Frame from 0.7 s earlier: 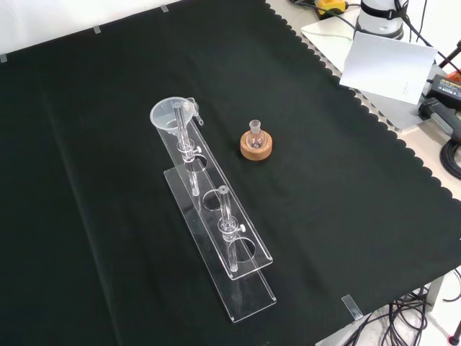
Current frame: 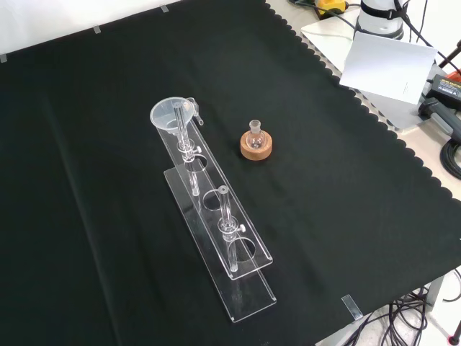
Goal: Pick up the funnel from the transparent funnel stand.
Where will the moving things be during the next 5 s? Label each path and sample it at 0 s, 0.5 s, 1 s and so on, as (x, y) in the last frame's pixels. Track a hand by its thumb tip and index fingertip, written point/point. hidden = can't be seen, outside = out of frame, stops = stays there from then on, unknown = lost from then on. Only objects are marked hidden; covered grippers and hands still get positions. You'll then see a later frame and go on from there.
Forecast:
five-fingered robot hand: outside outside outside (228, 20)/(144, 7) (220, 42)/(135, 36) (211, 66)/(127, 74) (211, 88)/(131, 103) (208, 104)/(130, 119) (212, 110)/(135, 128) (216, 115)/(141, 133) (213, 125)/(138, 141)

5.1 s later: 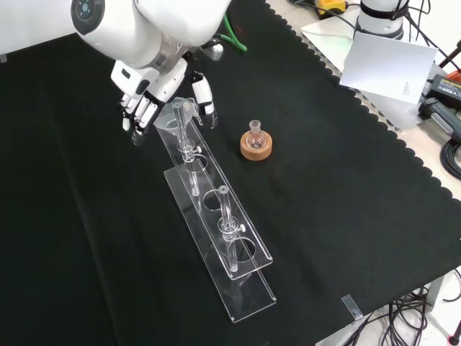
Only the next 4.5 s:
translucent plastic funnel: (174, 118) (174, 118) (175, 117) (176, 117) (177, 116) (178, 116) (178, 112) (177, 95) (176, 66) (183, 37)
five-fingered robot hand: (212, 127)/(138, 143) (211, 129)/(139, 144) (209, 117)/(142, 131) (207, 112)/(144, 126) (206, 117)/(146, 130) (205, 120)/(150, 132) (202, 118)/(149, 129) (201, 104)/(146, 109) (201, 77)/(143, 78) (208, 50)/(150, 46)

